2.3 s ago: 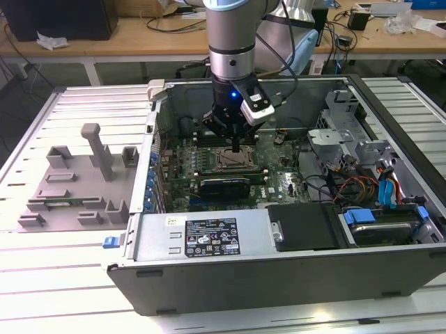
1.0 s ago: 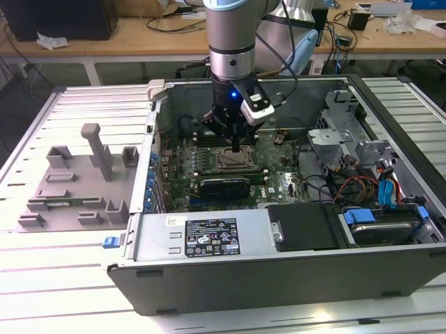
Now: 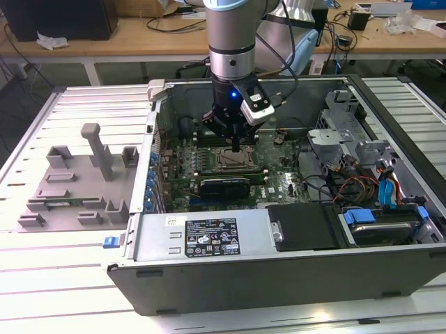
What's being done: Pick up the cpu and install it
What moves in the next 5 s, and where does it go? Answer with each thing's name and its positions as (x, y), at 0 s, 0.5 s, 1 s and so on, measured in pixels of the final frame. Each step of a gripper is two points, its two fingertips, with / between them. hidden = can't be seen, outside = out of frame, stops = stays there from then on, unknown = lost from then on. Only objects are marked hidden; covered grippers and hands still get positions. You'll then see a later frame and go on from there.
gripper: (236, 152)/(236, 152) (236, 152)/(236, 152) (236, 151)/(236, 151) (237, 151)/(236, 151) (237, 153)/(237, 153) (237, 155)/(237, 155) (238, 157)/(237, 157) (238, 161)/(238, 161) (239, 163)/(238, 163) (238, 164)/(237, 164) (233, 165)/(233, 166)

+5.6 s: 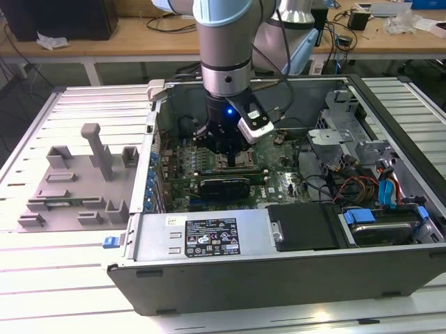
gripper: (232, 166)/(232, 166) (231, 167)/(231, 167) (231, 167)/(231, 167) (231, 169)/(230, 169) (231, 169)/(230, 169) (230, 169)/(229, 169) (227, 170)/(227, 170) (222, 169)/(222, 169) (217, 169)/(217, 169) stops

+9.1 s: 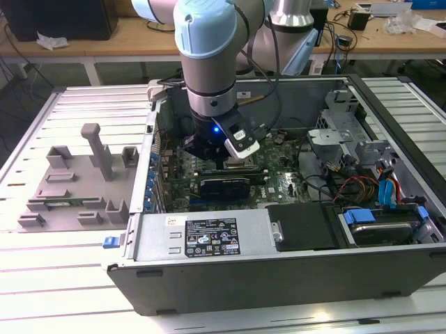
gripper: (221, 168)/(221, 168) (221, 165)/(220, 165) (221, 164)/(220, 164) (221, 161)/(220, 161) (221, 157)/(220, 157) (221, 152)/(221, 152) (225, 151)/(225, 151) (234, 151)/(234, 151) (240, 154)/(239, 154) (243, 156)/(242, 156) (243, 159)/(242, 159)

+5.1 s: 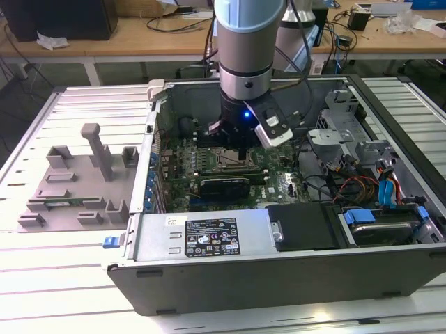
gripper: (242, 160)/(242, 160) (234, 162)/(234, 162) (230, 163)/(230, 163) (228, 164)/(227, 164) (226, 164)/(226, 164) (226, 166)/(226, 166) (226, 166)/(226, 166) (225, 166)/(225, 166) (225, 168)/(225, 168) stops

